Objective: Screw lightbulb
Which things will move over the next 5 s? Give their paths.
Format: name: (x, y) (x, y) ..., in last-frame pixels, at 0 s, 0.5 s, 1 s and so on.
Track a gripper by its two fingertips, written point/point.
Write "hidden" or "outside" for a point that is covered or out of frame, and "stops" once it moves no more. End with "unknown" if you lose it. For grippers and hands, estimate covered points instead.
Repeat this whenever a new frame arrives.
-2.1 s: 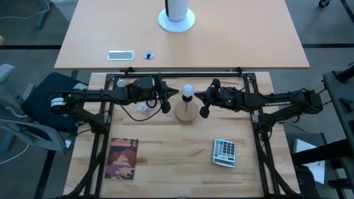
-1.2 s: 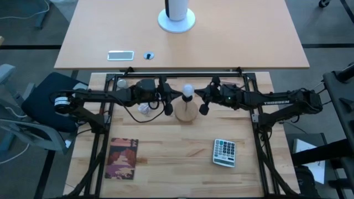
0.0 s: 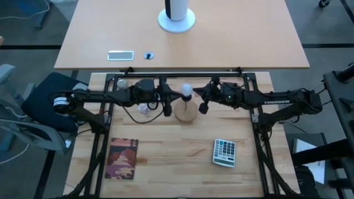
robot's right gripper: (193, 90)/(193, 90) (192, 95)/(192, 95) (195, 90)/(195, 90) (193, 92)/(193, 92) (194, 95)/(194, 95) (193, 91)/(193, 91) (192, 96)/(192, 96) (194, 96)/(194, 96) (193, 93)/(193, 93) (193, 97)/(193, 97) (193, 92)/(193, 92)

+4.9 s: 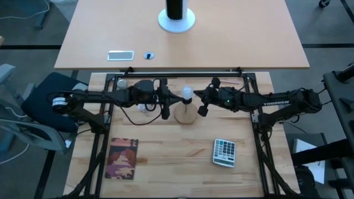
robot's left gripper: (182, 99)/(182, 99) (182, 95)/(182, 95) (180, 96)/(180, 96) (181, 96)/(181, 96) (180, 96)/(180, 96) (181, 97)/(181, 97) (179, 95)/(179, 95) (180, 84)/(180, 84) (182, 89)/(182, 89) (182, 91)/(182, 91) (181, 94)/(181, 94)
robot's right gripper: (194, 92)/(194, 92) (192, 98)/(192, 98) (195, 93)/(195, 93) (193, 94)/(193, 94) (193, 96)/(193, 96) (193, 94)/(193, 94) (195, 101)/(195, 101) (191, 100)/(191, 100) (191, 99)/(191, 99) stops

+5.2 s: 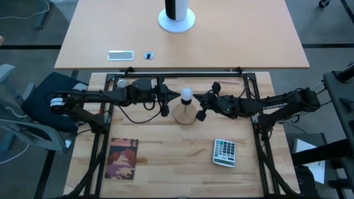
robot's left gripper: (181, 96)/(181, 96) (179, 88)/(179, 88) (182, 91)/(182, 91) (179, 96)/(179, 96) (182, 93)/(182, 93) (182, 99)/(182, 99) (182, 90)/(182, 90) (184, 97)/(184, 97) (183, 94)/(183, 94) (184, 92)/(184, 92) (184, 98)/(184, 98)

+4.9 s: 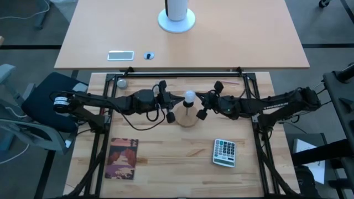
robot's left gripper: (184, 98)/(184, 98) (181, 90)/(181, 90) (184, 95)/(184, 95) (182, 96)/(182, 96) (183, 95)/(183, 95) (182, 101)/(182, 101) (181, 95)/(181, 95) (184, 99)/(184, 99) (182, 96)/(182, 96) stops
robot's right gripper: (195, 94)/(195, 94) (194, 101)/(194, 101) (195, 98)/(195, 98) (197, 98)/(197, 98) (194, 100)/(194, 100) (195, 96)/(195, 96) (195, 101)/(195, 101) (196, 96)/(196, 96) stops

